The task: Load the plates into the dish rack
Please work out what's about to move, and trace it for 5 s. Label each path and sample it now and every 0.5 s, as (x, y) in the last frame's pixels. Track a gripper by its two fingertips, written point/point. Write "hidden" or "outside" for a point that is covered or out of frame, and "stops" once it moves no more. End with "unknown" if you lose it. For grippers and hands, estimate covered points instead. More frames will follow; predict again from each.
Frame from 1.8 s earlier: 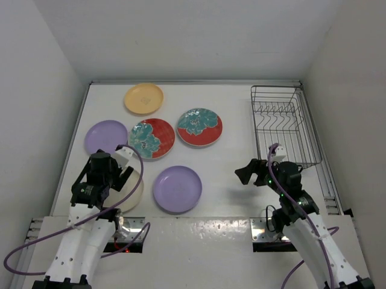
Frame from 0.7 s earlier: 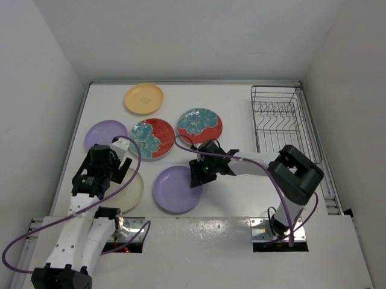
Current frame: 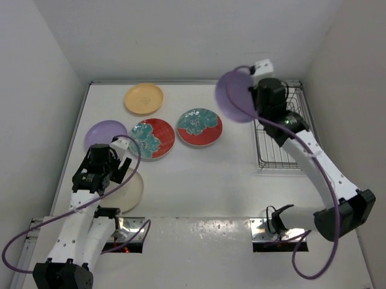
purple plate: (237, 96) (281, 95) (317, 95) (314, 100) (315, 99) (313, 100) (307, 105) hidden hidden (300, 110) (300, 110)
purple plate: (106, 138) (106, 138) (106, 138) (106, 138) (106, 138) (106, 138) (106, 138) (107, 139) (106, 144) (99, 129) (140, 116)
robot's left gripper: (97, 163)/(118, 172) (99, 139)/(119, 149) (100, 137)/(119, 147) (99, 137)/(119, 147) (99, 137)/(118, 147) (98, 137)/(117, 148) (97, 138)/(117, 148) (74, 147)/(96, 148) (83, 152)/(93, 150) (79, 143)/(79, 143) (143, 86)/(143, 86)
robot's right gripper: (264, 92)/(264, 92) (333, 89)/(333, 89) (326, 99)/(327, 99) (321, 108)/(321, 108) (327, 100)/(328, 100) (325, 102)/(325, 102) (314, 114)/(315, 114) (298, 112)/(320, 114) (286, 107)/(310, 109) (271, 112)/(296, 111) (203, 107)/(220, 100)

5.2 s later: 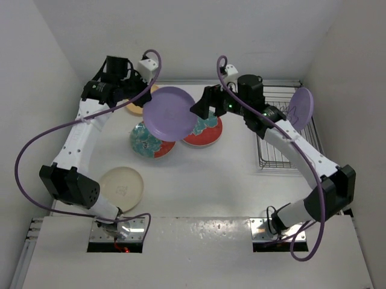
purple plate: (171, 114) (174, 121) (238, 87) hidden hidden hidden (294, 110) stops
yellow plate: (144, 99) (144, 99) (144, 99) (144, 99) (144, 99) (144, 99) (144, 99) (144, 99) (149, 98) (158, 83) (175, 106)
robot's left gripper: (152, 98)/(152, 98) (157, 102)/(157, 103) (115, 95)/(136, 105) (110, 104)/(131, 113) (105, 106)/(126, 114) (91, 153)/(109, 161) (100, 103)/(118, 107) (116, 105)/(133, 105) (130, 102)/(130, 102) (132, 76)/(132, 76) (169, 93)/(169, 93)
robot's right gripper: (192, 108)/(207, 102) (188, 116)/(189, 116) (274, 83)/(277, 83) (311, 97)/(314, 97) (302, 106)/(304, 106) (291, 112)/(309, 112) (290, 93)/(313, 95) (282, 91)/(306, 94) (269, 88)/(293, 89) (232, 94)/(254, 90) (198, 104)/(205, 102)

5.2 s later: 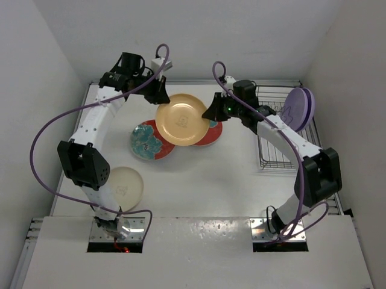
yellow plate: (183, 119) (203, 105) (252, 98) (294, 93) (293, 97) (292, 105) (288, 109) stops
cream plate: (119, 190) (119, 190) (119, 190) (119, 190) (119, 190) (119, 190) (119, 190) (121, 188) (124, 184) (146, 155) (165, 138)
robot's left gripper: (170, 100)/(170, 100) (161, 88)/(176, 98) (124, 95)/(142, 103) (120, 100)/(139, 108) (119, 100)/(137, 108) (118, 100)/(137, 108) (117, 111)/(134, 121) (101, 176)/(114, 183) (109, 182)/(109, 182) (132, 141)/(132, 141) (151, 123)/(151, 123)
robot's right gripper: (203, 116)/(203, 116) (230, 98)/(230, 98) (292, 86)/(293, 86) (305, 89)/(306, 89) (304, 93)/(305, 93) (300, 101)/(300, 101) (287, 113)/(298, 112) (280, 108)/(302, 107) (281, 102)/(306, 102) (219, 109)/(238, 102) (177, 136)/(183, 133)

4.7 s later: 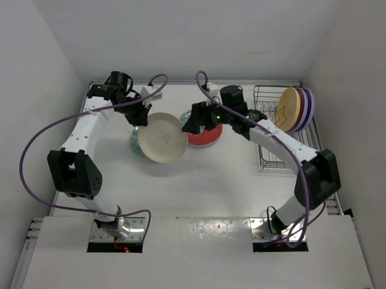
cream plate: (163, 137) (166, 138) (217, 97) (281, 88) (284, 105) hidden (283, 108) stops
robot's left gripper: (147, 124)/(147, 124) (149, 121)/(153, 126) (132, 95)/(147, 106) (117, 101)/(134, 109) (117, 106)/(134, 114) (117, 108)/(134, 116) (116, 109)/(133, 117) (116, 109)/(133, 117) (117, 110)/(134, 118) (117, 115)/(134, 123) (120, 118)/(136, 125)
robot's right gripper: (183, 128)/(196, 123) (184, 133)/(185, 133) (238, 98)/(240, 98) (300, 95)/(302, 95) (297, 108)/(299, 108) (301, 100)/(303, 100) (290, 112)/(292, 112) (287, 106)/(303, 108) (245, 94)/(262, 95) (218, 129)/(227, 135) (213, 132)/(215, 134)

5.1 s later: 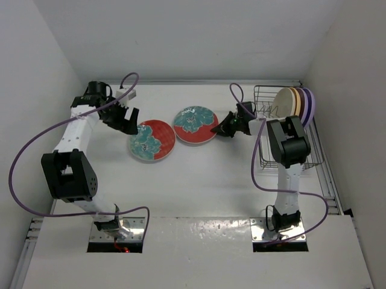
red and teal floral plate: (195, 125) (209, 120) (244, 101) (282, 95) (281, 102) (277, 107) stops
red and teal floral plate: (152, 140) (152, 140) (152, 140) (152, 140) (152, 140) (152, 140) (152, 140) (155, 143) (165, 151) (172, 149) (177, 144)
robot's left gripper: (122, 125)/(137, 132) (116, 134)/(133, 141) (115, 136)/(132, 142) (115, 136)/(132, 142) (115, 136)/(132, 142) (116, 136)/(133, 143) (121, 143)/(137, 148) (141, 142)/(141, 142) (156, 130)/(156, 130) (167, 130)/(167, 130) (165, 117)/(171, 130)
robot's right gripper: (213, 132)/(213, 133) (224, 122)/(225, 122) (263, 100)/(263, 100) (300, 90)/(301, 90) (296, 93)/(297, 93) (287, 101)/(288, 101) (280, 98)/(296, 98) (278, 83)/(299, 83) (208, 127)/(220, 119) (184, 143)/(189, 138) (188, 137)/(188, 137)

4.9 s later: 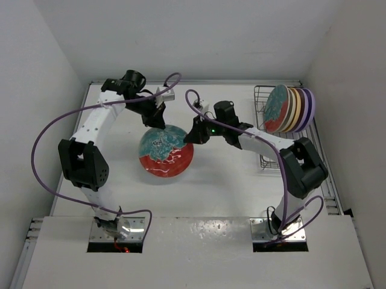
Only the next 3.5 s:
red and teal floral plate: (166, 151) (205, 123) (267, 93) (273, 106) (270, 108) stops
robot's left gripper: (166, 127)/(167, 127) (122, 80)/(140, 90) (100, 104)/(120, 108) (99, 106)/(119, 110) (99, 108)/(120, 112) (101, 111)/(121, 115) (110, 134)/(129, 140) (113, 161)/(130, 171)
robot's right gripper: (185, 139)/(185, 139) (223, 118)/(224, 118) (285, 87)/(286, 87) (289, 91)/(290, 91) (281, 97)/(284, 97) (280, 83)/(308, 84) (257, 153)/(277, 158) (252, 173)/(270, 180)

